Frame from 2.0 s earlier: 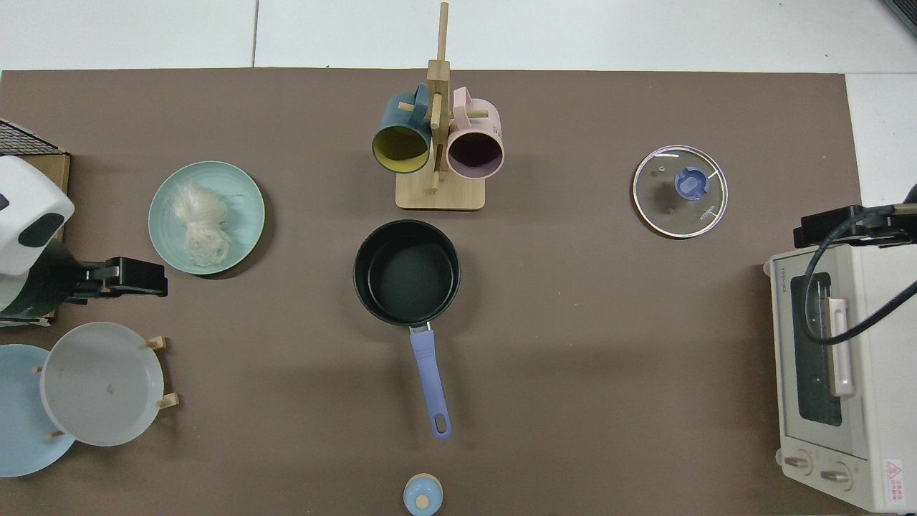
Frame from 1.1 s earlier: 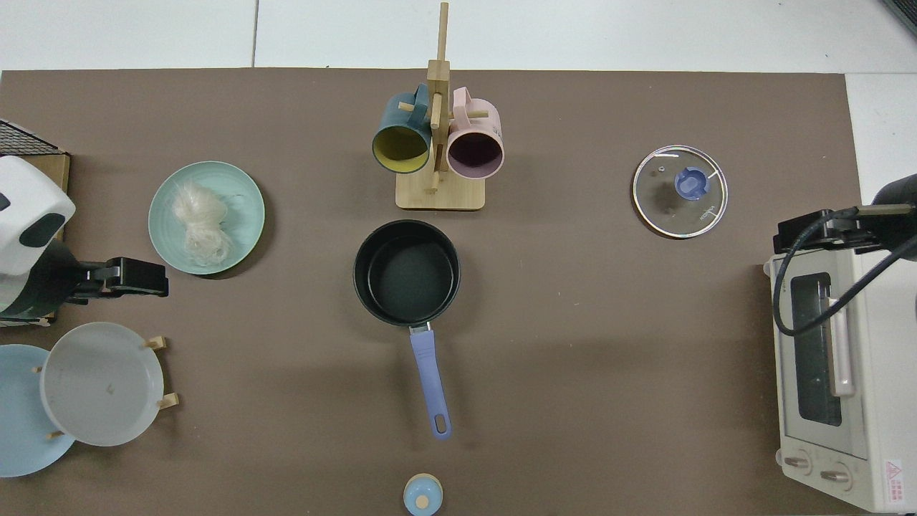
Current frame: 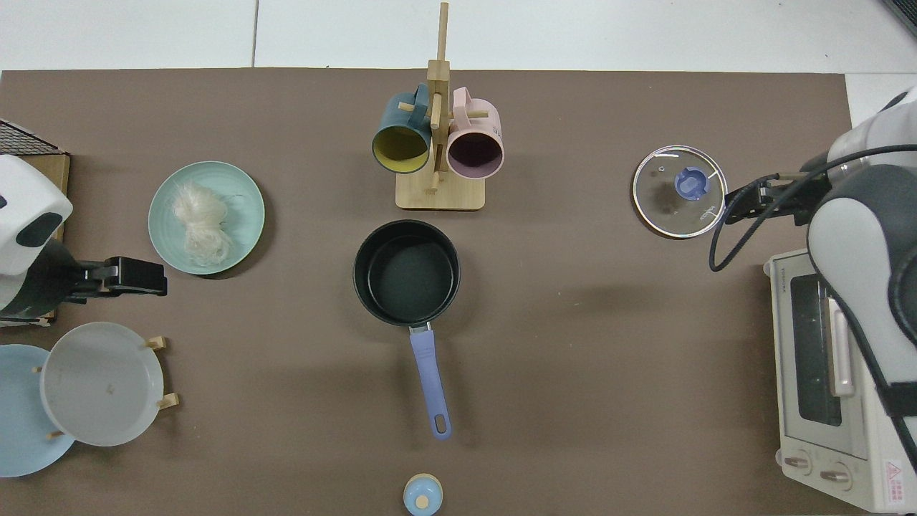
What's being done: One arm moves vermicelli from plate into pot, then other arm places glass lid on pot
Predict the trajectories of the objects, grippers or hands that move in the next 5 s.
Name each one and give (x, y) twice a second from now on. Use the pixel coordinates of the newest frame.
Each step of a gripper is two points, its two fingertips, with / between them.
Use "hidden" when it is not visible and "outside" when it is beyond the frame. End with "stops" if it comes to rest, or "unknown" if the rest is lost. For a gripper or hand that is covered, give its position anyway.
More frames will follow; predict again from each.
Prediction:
white vermicelli bundle: (203, 224) (203, 224) (203, 224) (203, 224) (203, 224) (203, 224) (204, 225) (206, 220) (320, 262) (394, 304) (413, 308)
glass lid with blue knob: (679, 191) (679, 191) (679, 191) (679, 191) (679, 191) (679, 191) (679, 191) (679, 191) (676, 188) (685, 174) (703, 190)
robot's left gripper: (162, 287)/(87, 296) (161, 287)/(85, 296) (150, 249)/(78, 260) (171, 194)/(113, 214) (195, 184)/(148, 212) (224, 199)/(178, 223) (216, 209)/(189, 221) (208, 195)/(186, 206) (314, 217)/(290, 230) (408, 274)/(384, 283) (425, 277)/(403, 285)
robot's right gripper: (799, 222)/(734, 221) (758, 190)/(700, 189) (743, 181)/(691, 181) (727, 166)/(676, 166) (714, 167)/(666, 168) (704, 179)/(656, 180) (710, 191)/(662, 193) (715, 192)/(667, 195) (697, 194)/(671, 196) (700, 182)/(677, 184) (724, 194)/(697, 196)

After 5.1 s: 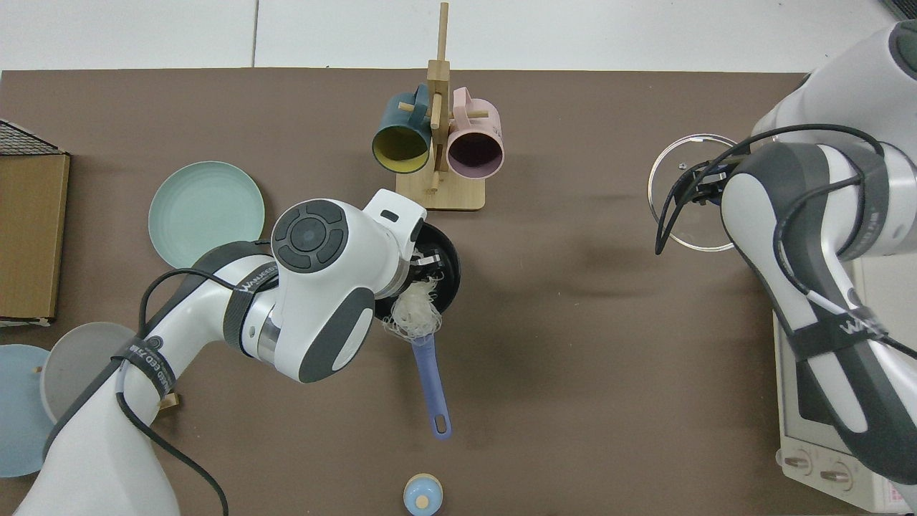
white vermicelli bundle: (414, 308) (413, 303) (411, 292) (411, 285) (411, 284) (411, 284) hidden hidden hidden hidden hidden
glass lid with blue knob: (705, 192) (698, 235) (691, 271) (634, 272) (534, 281) (446, 282) hidden (408, 277) stops
robot's left gripper: (425, 277)/(403, 284) (425, 274)/(406, 280) (426, 262)/(378, 280) (337, 239)/(276, 255) (193, 259)/(117, 272) (158, 270)/(80, 280) (145, 269)/(67, 280) stops
robot's right gripper: (725, 198)/(698, 201) (719, 241)/(692, 244) (708, 288)/(681, 290) (654, 281)/(626, 281) (553, 293)/(525, 290) (466, 290)/(439, 285) (424, 294)/(398, 289) (419, 288)/(394, 283) (415, 282)/(391, 276) stops

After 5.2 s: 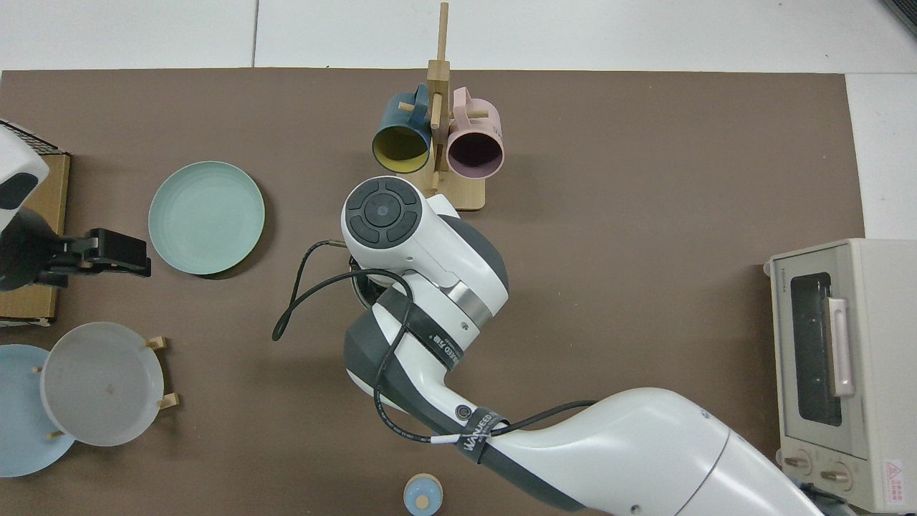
robot's right gripper: (417, 280)/(392, 274) (417, 281)/(393, 276) (423, 283)/(387, 275) (429, 284)/(374, 272) (437, 270)/(374, 257) (557, 220)/(487, 211) (762, 192)/(684, 188) (878, 200)/(795, 196) outside/(872, 255) outside/(864, 260) (888, 256)/(808, 248)

